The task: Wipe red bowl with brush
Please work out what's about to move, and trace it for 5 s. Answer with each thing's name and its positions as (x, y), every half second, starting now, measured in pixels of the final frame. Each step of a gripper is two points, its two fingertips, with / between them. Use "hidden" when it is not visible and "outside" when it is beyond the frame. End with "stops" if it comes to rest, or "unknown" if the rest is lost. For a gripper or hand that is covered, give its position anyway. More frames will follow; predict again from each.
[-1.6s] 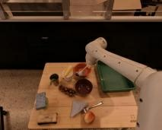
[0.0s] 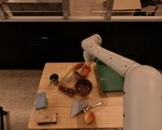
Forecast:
white dish brush: (82, 69) (81, 69) (80, 68) (81, 68) (81, 69) (81, 68) (82, 67) (84, 67) (87, 66) (88, 66) (84, 67)
robot's right gripper: (87, 64)/(86, 63) (86, 64)/(86, 63) (85, 63)/(85, 63) (85, 62)/(85, 62) (85, 63)/(85, 62) (86, 61)/(85, 60) (87, 60)/(86, 59) (89, 61)/(89, 61) (91, 63)/(91, 63) (94, 62)/(93, 61) (90, 61)/(90, 60)

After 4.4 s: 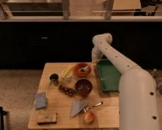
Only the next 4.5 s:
white dish brush: (89, 66) (85, 67) (81, 68) (85, 68) (87, 66) (83, 68) (82, 69) (84, 69) (84, 67) (81, 70)
red bowl: (82, 70) (81, 70) (80, 70) (80, 71) (80, 71) (80, 70) (79, 71) (80, 71) (80, 71) (79, 72)
robot's right gripper: (93, 62)/(93, 62) (91, 60)/(91, 59) (86, 63)/(85, 63) (90, 65)/(90, 65) (93, 62)/(93, 62) (89, 63)/(89, 62) (87, 66)/(87, 65) (91, 65)/(90, 65) (90, 63)/(89, 62) (86, 65)/(85, 65)

